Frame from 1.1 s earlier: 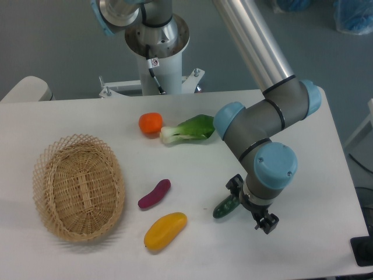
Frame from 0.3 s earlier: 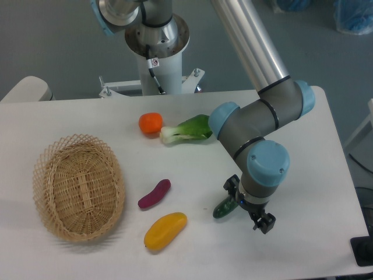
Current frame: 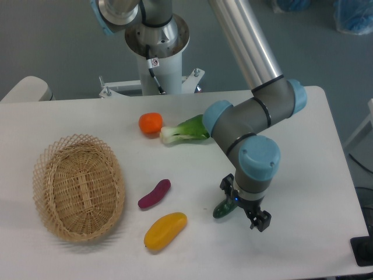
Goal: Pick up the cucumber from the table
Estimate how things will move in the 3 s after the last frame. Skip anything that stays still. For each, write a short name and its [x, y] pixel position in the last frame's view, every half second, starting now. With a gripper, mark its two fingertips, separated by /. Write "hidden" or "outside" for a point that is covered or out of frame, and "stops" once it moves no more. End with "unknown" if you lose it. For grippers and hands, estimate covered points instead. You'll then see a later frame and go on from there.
dark green cucumber: [236, 198] [236, 198] [236, 198] [237, 198] [241, 198] [249, 203] [257, 210]
gripper: [252, 225]/[230, 200] [240, 217]/[218, 194] [234, 216]/[212, 193] [229, 213]/[216, 200] [231, 212]/[225, 206] [242, 217]/[236, 210] [249, 225]/[243, 218]

